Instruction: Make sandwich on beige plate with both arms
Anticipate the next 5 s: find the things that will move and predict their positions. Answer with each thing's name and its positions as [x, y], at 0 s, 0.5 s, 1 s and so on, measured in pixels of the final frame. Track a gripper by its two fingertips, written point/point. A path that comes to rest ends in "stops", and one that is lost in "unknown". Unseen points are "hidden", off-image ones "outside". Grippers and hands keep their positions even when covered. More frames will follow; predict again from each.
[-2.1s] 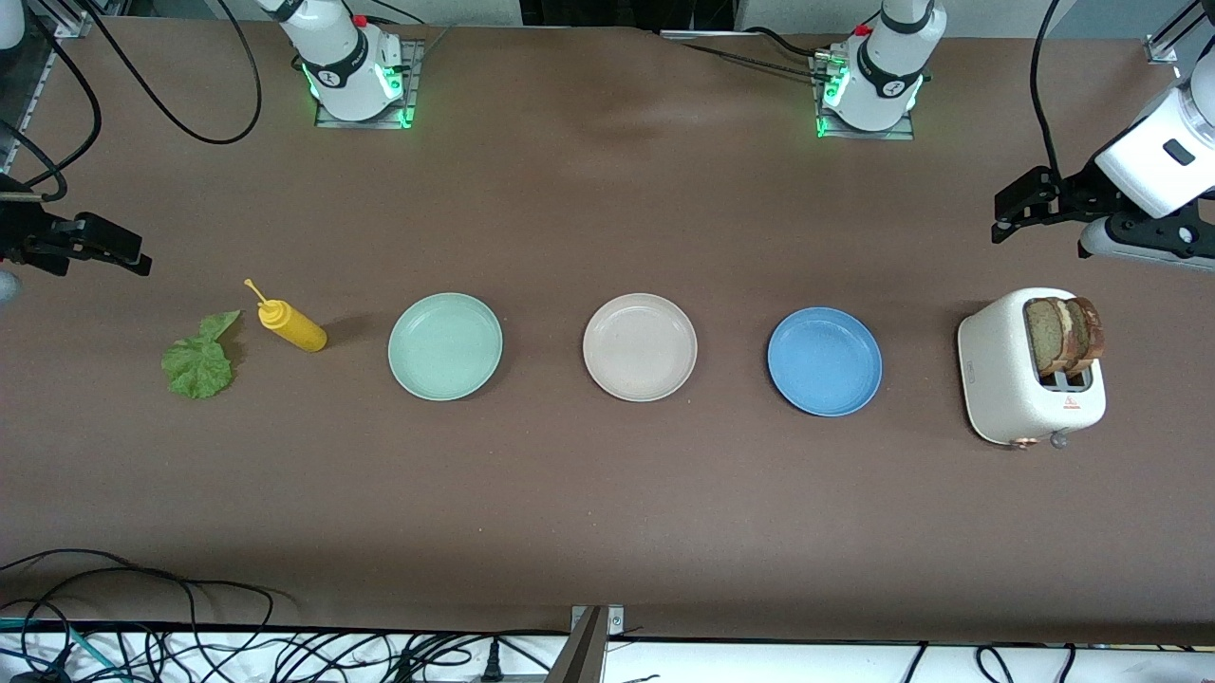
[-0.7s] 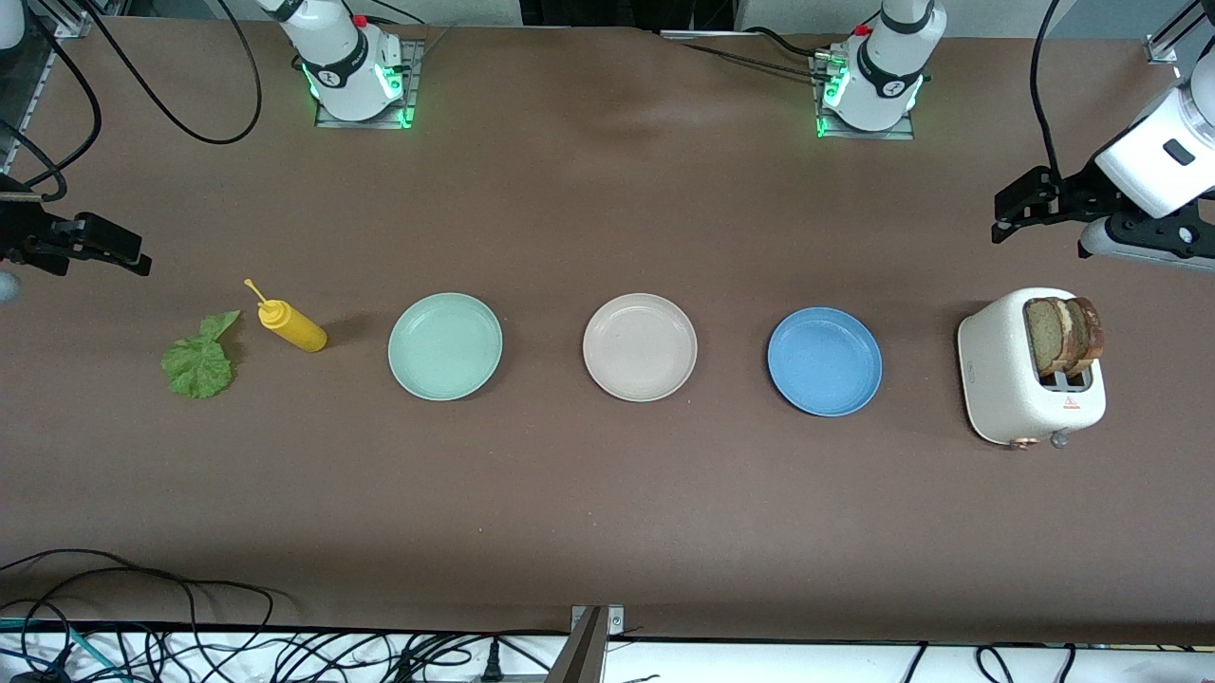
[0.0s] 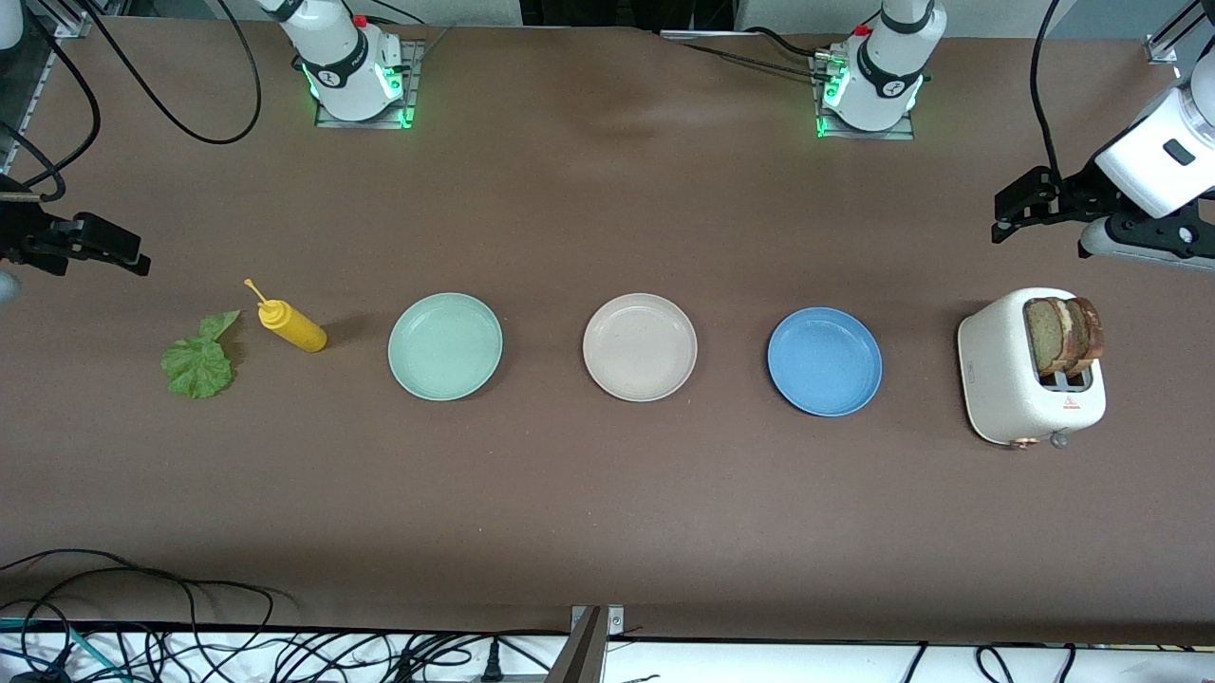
brown bread slice: [1042, 338] [1042, 338] [1042, 338] [1042, 338] [1042, 338] [1042, 338] [1042, 338] [1042, 338] [1043, 337] [1061, 328] [1062, 321]
robot's left gripper: [997, 235]/[1076, 249] [999, 235]/[1078, 249] [1002, 236]/[1081, 249] [1016, 245]/[1095, 255] [1083, 275]/[1159, 284] [1056, 320]/[1117, 328] [1031, 323]/[1090, 331] [1016, 320]/[1070, 327] [1048, 319]/[1068, 321] [1072, 307]/[1080, 307] [1097, 289]/[1104, 290]

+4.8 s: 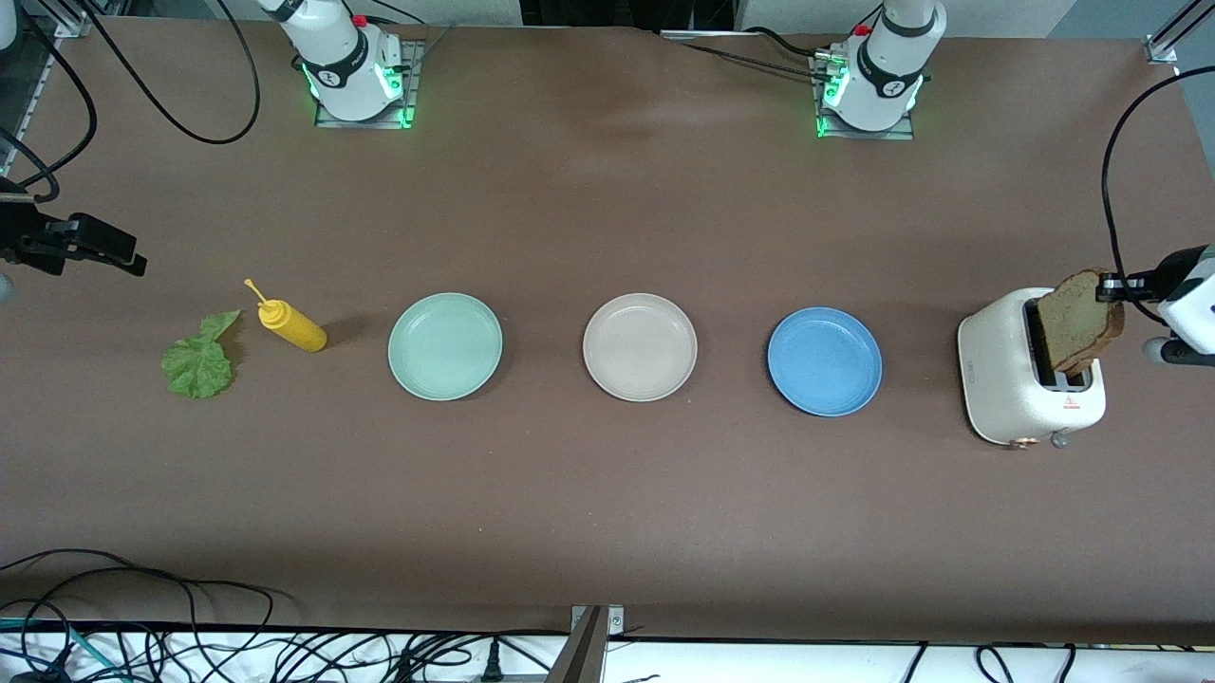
brown bread slice: [1075, 323] [1040, 319] [936, 319] [806, 315] [694, 314] [661, 329] [636, 343] stops
robot's left gripper: [1100, 292]/[1106, 293] [1063, 288]/[1069, 289] [960, 283]/[966, 285] [811, 288]/[816, 290] [704, 300]/[707, 302] [660, 322]/[663, 324] [655, 326]/[669, 336] [688, 333]/[721, 359] [750, 320]/[796, 348] [828, 307]/[893, 335] [940, 240]/[1018, 260]
robot's right gripper: [63, 268]/[138, 269] [59, 267]/[131, 269] [39, 265]/[111, 267] outside/[67, 267] [15, 280]/[89, 284] [65, 315]/[128, 321] [109, 335]/[165, 342] [144, 349]/[195, 356] [171, 357]/[219, 364] [189, 352]/[234, 360] [209, 356]/[225, 359]

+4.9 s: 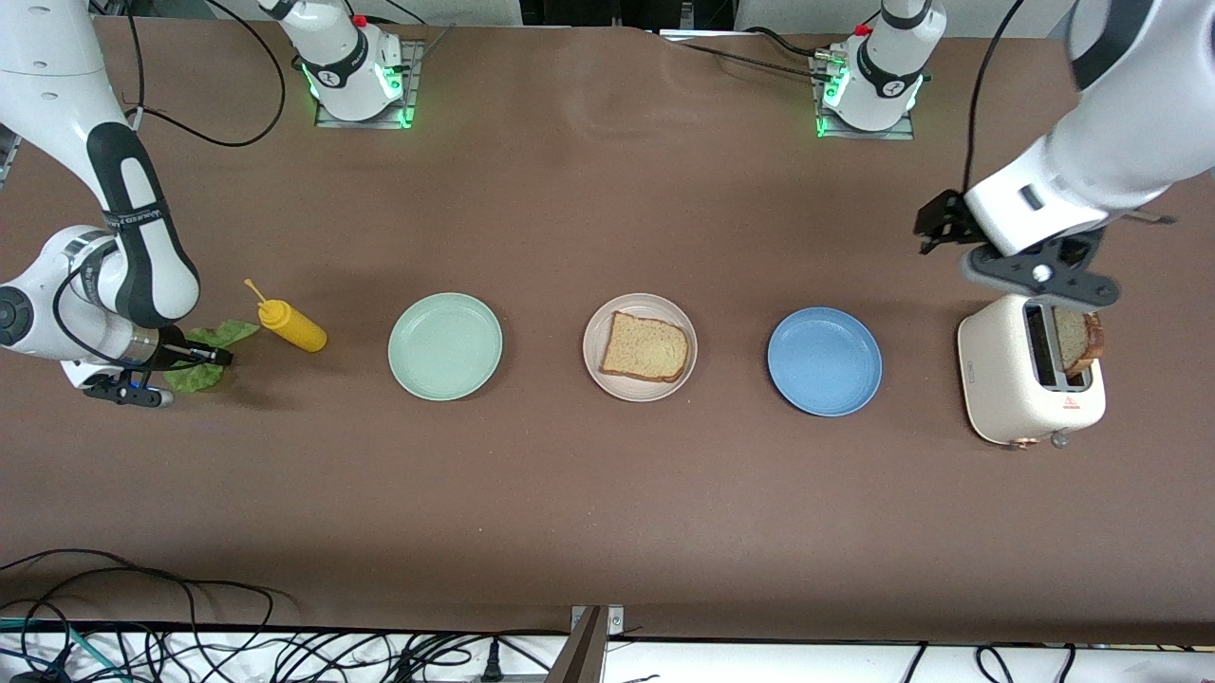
green lettuce leaf: [201, 359] [178, 350] [155, 341] [246, 339] [415, 340] [583, 341] [608, 339] [631, 337] [649, 330] stops
robot's left gripper: [926, 248]/[1001, 269] [973, 239]/[1051, 255] [999, 230]/[1079, 244] [988, 202]/[1066, 211] stops
robot's right gripper: [206, 356]/[227, 359] [201, 369]/[205, 370] [165, 353]/[169, 353] [225, 334]/[229, 335] [434, 325]/[437, 328] [567, 354]/[569, 358] [631, 348]/[632, 351] [634, 342]/[636, 346] [633, 332]/[643, 358] [628, 326]/[646, 371] [538, 330]/[566, 376]

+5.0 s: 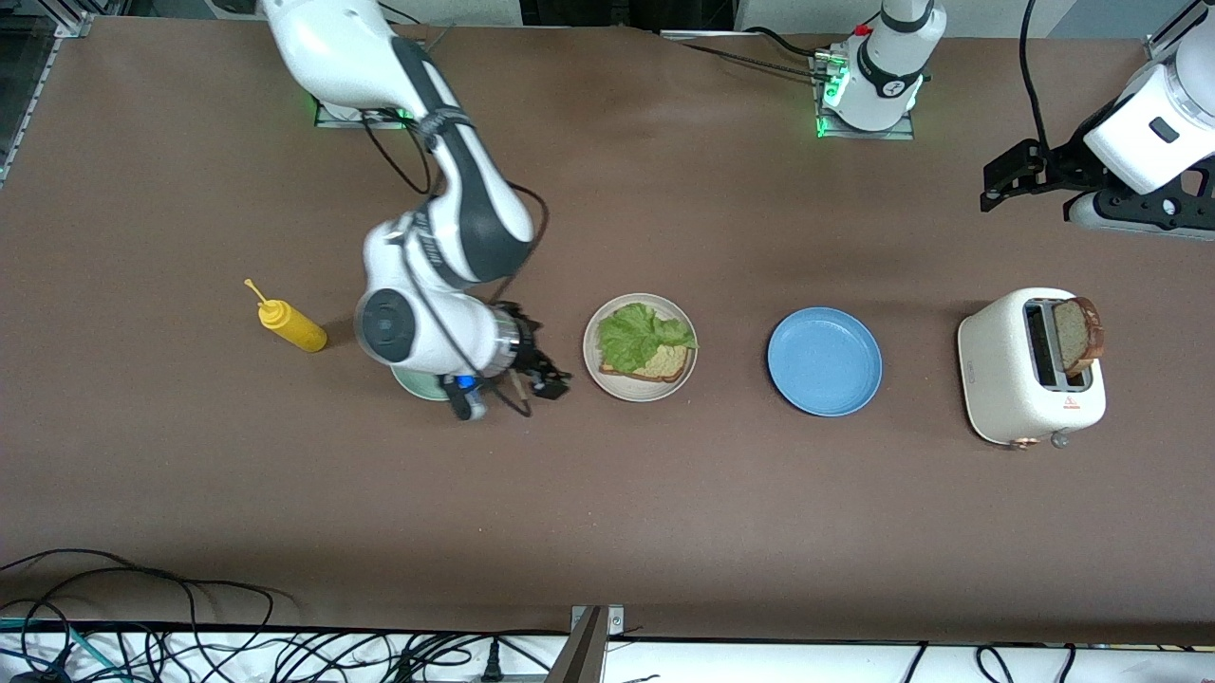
robot's right gripper: [535, 329]/[563, 376] [346, 314]/[399, 345] [185, 296]/[250, 303] [117, 307]/[174, 288] [140, 316]/[178, 276] [169, 309]/[196, 265] [209, 319]/[233, 276] [240, 331]/[260, 287] [259, 347]/[278, 300] [280, 356]/[298, 309] [294, 360]/[312, 315]

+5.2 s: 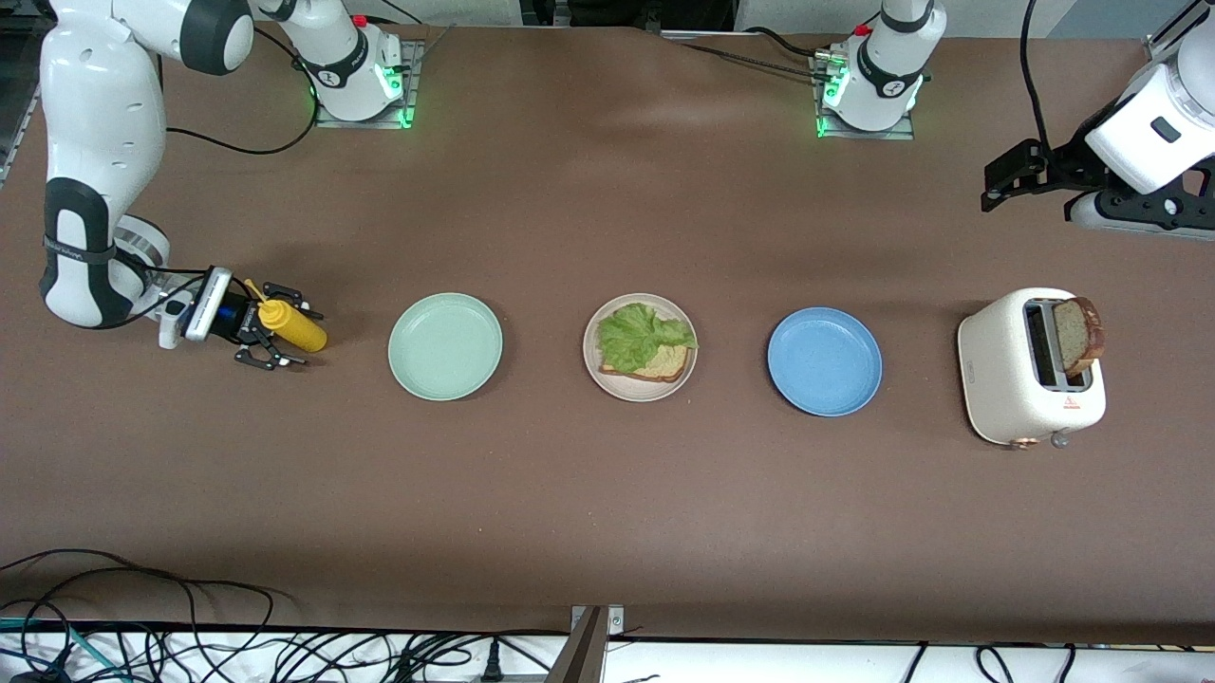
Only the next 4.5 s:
yellow mustard bottle: [291, 323] [292, 349] [336, 373] [396, 389] [483, 380] [530, 364] [541, 345] [541, 327] stops
robot's right gripper: [306, 361]/[322, 318] [320, 372]/[326, 354] [353, 404]/[358, 389] [402, 412]/[406, 399] [466, 402]/[471, 390] [494, 381]/[498, 369] [516, 361]/[519, 350] [508, 340]/[509, 330] [520, 334]/[522, 325] [518, 338]/[520, 329]

